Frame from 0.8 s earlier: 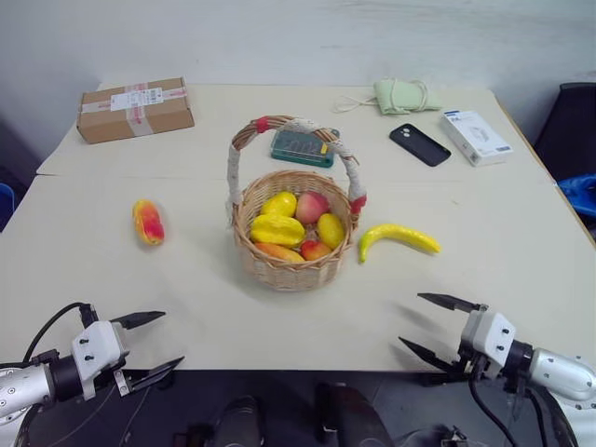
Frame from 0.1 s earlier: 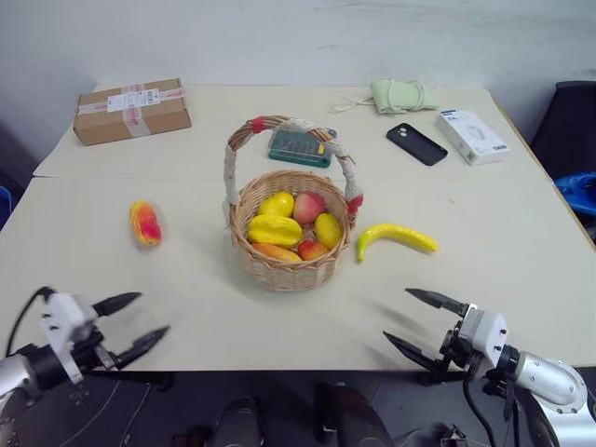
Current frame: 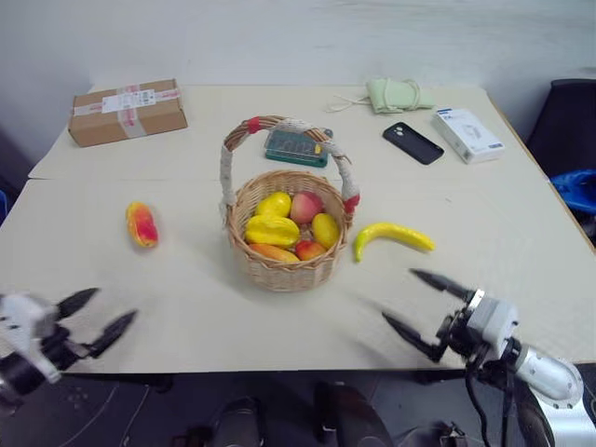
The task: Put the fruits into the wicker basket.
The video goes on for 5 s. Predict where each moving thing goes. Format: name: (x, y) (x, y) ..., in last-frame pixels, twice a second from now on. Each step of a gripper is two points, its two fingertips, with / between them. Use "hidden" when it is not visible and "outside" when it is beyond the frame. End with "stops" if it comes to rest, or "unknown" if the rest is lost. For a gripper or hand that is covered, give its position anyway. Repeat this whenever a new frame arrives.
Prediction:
red and yellow mango: (142, 224) (150, 221) (150, 220) (144, 217) (211, 214) (289, 222) (297, 237) (292, 236) (287, 235) (285, 236) (282, 236)
yellow banana: (391, 235) (398, 237) (397, 237) (397, 237) (398, 237) (395, 236) (388, 234) (386, 236) (384, 239) (342, 222) (282, 206)
wicker basket: (288, 219) (296, 220) (295, 220) (295, 220) (296, 220) (292, 219) (286, 219) (283, 219) (279, 219) (278, 219) (272, 218)
left gripper: (99, 289)/(137, 311) (93, 243)/(131, 247) (129, 225)/(154, 222) (143, 220)/(161, 226) (203, 210)/(218, 232) (241, 207)/(253, 243) (182, 224)/(192, 266) (193, 227)/(203, 271) (204, 229)/(214, 276) (201, 232)/(210, 279) (186, 237)/(198, 278)
right gripper: (410, 270)/(382, 313) (394, 235)/(365, 284) (388, 227)/(357, 277) (424, 236)/(389, 280) (455, 237)/(413, 277) (492, 261)/(446, 296) (540, 301)/(498, 332) (480, 272)/(452, 294) (420, 242)/(407, 256) (374, 236)/(363, 247) (321, 226)/(307, 237)

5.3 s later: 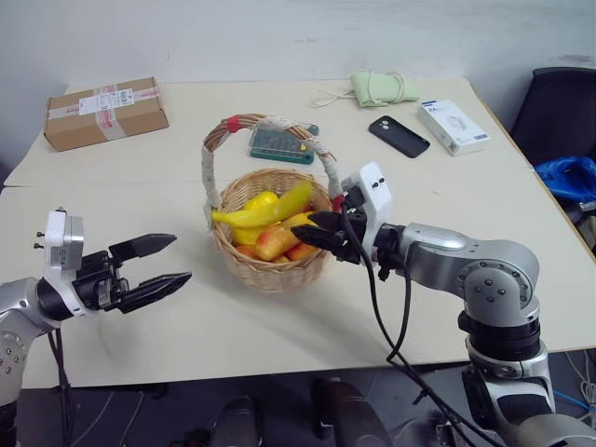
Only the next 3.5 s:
red and yellow mango: (284, 237) (284, 236) (282, 237) (285, 236) (330, 224) (459, 190) (473, 198) (463, 195)
yellow banana: (267, 211) (274, 202) (276, 202) (281, 201) (333, 191) (474, 168) (484, 178) (478, 177)
wicker basket: (274, 218) (273, 218) (271, 219) (274, 217) (328, 200) (474, 171) (485, 184) (475, 181)
left gripper: (177, 237)/(192, 274) (178, 225)/(194, 262) (180, 215)/(197, 253) (183, 202)/(202, 243) (204, 204)/(219, 244) (229, 203)/(240, 243) (229, 215)/(240, 257) (203, 254)/(215, 297)
right gripper: (307, 216)/(291, 229) (315, 208)/(296, 235) (321, 196)/(307, 231) (316, 185)/(308, 216) (373, 187)/(367, 195) (519, 175)/(511, 180) (518, 210)/(505, 221) (490, 275)/(466, 319)

